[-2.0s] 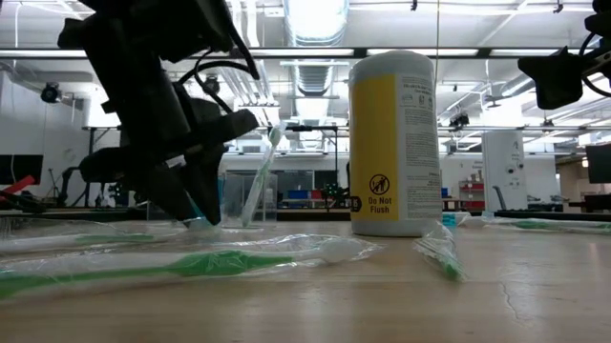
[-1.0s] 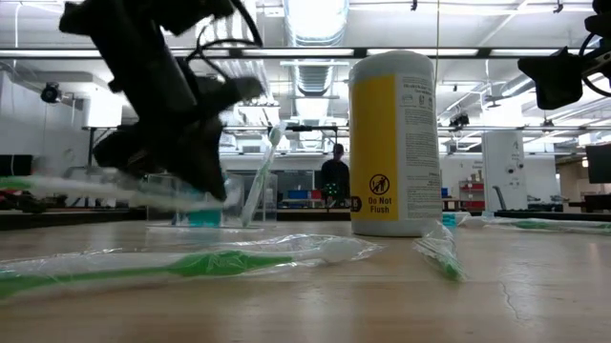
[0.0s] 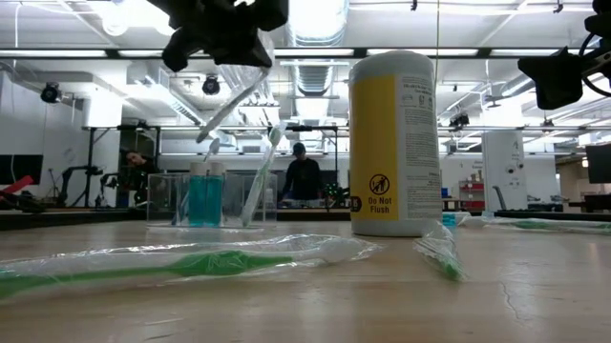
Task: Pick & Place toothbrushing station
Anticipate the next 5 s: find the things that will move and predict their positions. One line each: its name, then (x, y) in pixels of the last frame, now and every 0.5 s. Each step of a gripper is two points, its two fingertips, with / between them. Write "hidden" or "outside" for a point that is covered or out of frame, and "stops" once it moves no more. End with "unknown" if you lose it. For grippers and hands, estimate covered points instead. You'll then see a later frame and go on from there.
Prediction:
wrapped green toothbrush: (232, 103) (251, 111) (270, 118) (265, 133) (259, 148) (257, 159) (259, 162) (257, 167) stops
robot's left gripper: (266, 64)/(266, 64) (292, 59)/(292, 59) (299, 77)/(300, 76) (294, 91)/(294, 91) (289, 111)/(290, 111) (291, 116)/(292, 116) (289, 118)/(295, 114) (291, 110)/(295, 106) (274, 118)/(279, 112) (258, 100)/(263, 95) (260, 53)/(263, 46)

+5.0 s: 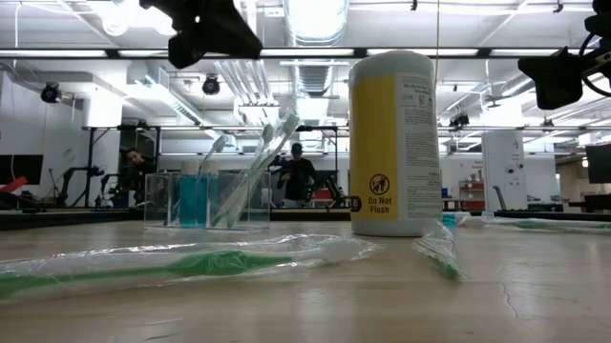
wrapped green toothbrush: (181, 264) (181, 264) (181, 264) (181, 264) (181, 264) (180, 263) (178, 261) (177, 260) (102, 255) (43, 250) (23, 248)
robot's left gripper: (260, 53)/(263, 46) (254, 49)/(257, 27) (234, 72)/(238, 35) (280, 130)/(292, 95) (269, 212)/(284, 189) (211, 256)/(208, 228) (182, 274)/(173, 255) (153, 278)/(151, 276) (25, 307)/(24, 304) outside outside

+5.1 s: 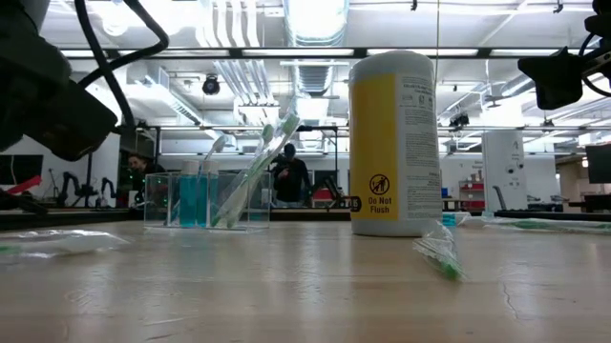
wrapped green toothbrush: (21, 248) (21, 248) (21, 248) (21, 248) (21, 248) (24, 244) (84, 189) (198, 116) (224, 72) (237, 106) (236, 145)
robot's left gripper: outside outside (101, 209)/(123, 200) (100, 224)/(120, 213) (95, 248)/(114, 234) (106, 240)/(107, 239) (192, 146)/(192, 145) (229, 33)/(229, 33) (233, 2)/(233, 2) (252, 35)/(253, 35) (242, 89)/(242, 89)

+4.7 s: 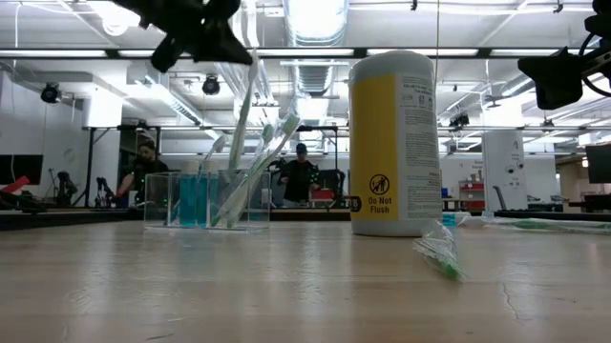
wrapped green toothbrush: (243, 119) (231, 162) (234, 166) (237, 170) stops
robot's left gripper: (249, 58)/(249, 58) (237, 105)/(238, 104) (236, 110)/(236, 110) (248, 90)/(254, 80) (265, 36)/(269, 18) (257, 13)/outside outside (202, 27)/(207, 9) (181, 77)/(191, 63) (179, 116)/(191, 106) (161, 139)/(176, 130)

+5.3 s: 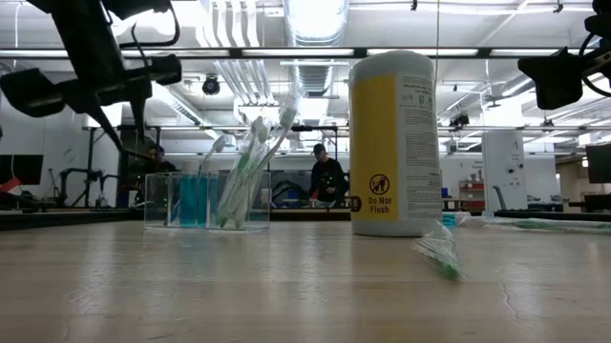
wrapped green toothbrush: (258, 166) (258, 166) (256, 165) (247, 159) (238, 154) (234, 151) (233, 147) (224, 141) (216, 134) (225, 124) (229, 114)
wrapped green toothbrush: (238, 171) (238, 171) (237, 170) (233, 165) (228, 160) (225, 158) (222, 154) (213, 149) (204, 144) (212, 134) (215, 125)
clear acrylic organizer: (207, 201) (207, 201) (207, 201) (208, 199) (208, 198) (209, 197) (201, 197) (195, 196) (188, 195) (198, 195) (204, 192)
wrapped pale green toothbrush: (250, 176) (250, 176) (249, 175) (243, 171) (237, 166) (234, 164) (231, 161) (224, 158) (218, 155) (229, 147) (238, 136)
robot's left gripper: (129, 148)/(149, 141) (148, 173)/(166, 168) (150, 180)/(167, 174) (157, 190)/(172, 183) (163, 188)/(167, 187) (167, 184)/(172, 183) (147, 181)/(151, 180) (128, 179)/(132, 178) (132, 183)/(136, 182) (147, 181)/(152, 180) (169, 173)/(175, 172)

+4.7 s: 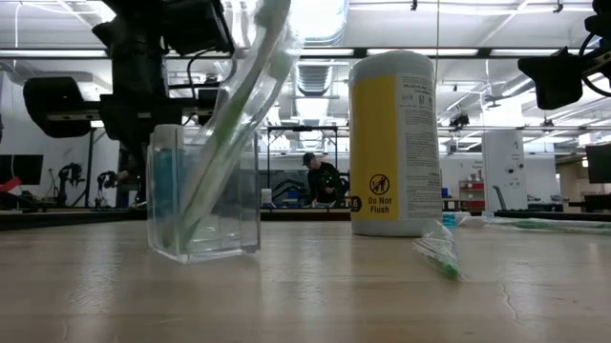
wrapped green toothbrush: (230, 119) (228, 111) (256, 111) (330, 120) (361, 125) (364, 126) (390, 123) (406, 122) stops
wrapped green toothbrush: (217, 130) (214, 121) (244, 119) (321, 124) (353, 127) (355, 129) (364, 133) (369, 136) stops
clear acrylic organizer: (203, 194) (205, 191) (236, 188) (309, 188) (339, 188) (339, 188) (334, 192) stops
wrapped pale green toothbrush: (235, 143) (240, 131) (271, 127) (340, 135) (369, 138) (370, 138) (380, 143) (386, 146) stops
wrapped green toothbrush: (440, 252) (440, 252) (443, 253) (451, 255) (453, 255) (453, 255) (458, 256) stops
robot's left gripper: (153, 180)/(158, 179) (168, 174)/(174, 173) (204, 167)/(209, 165) (240, 178)/(246, 176) (242, 176)/(247, 174) (239, 177)/(245, 175) (233, 180)/(252, 174) (224, 159)/(241, 152) (261, 21)/(268, 9) outside outside

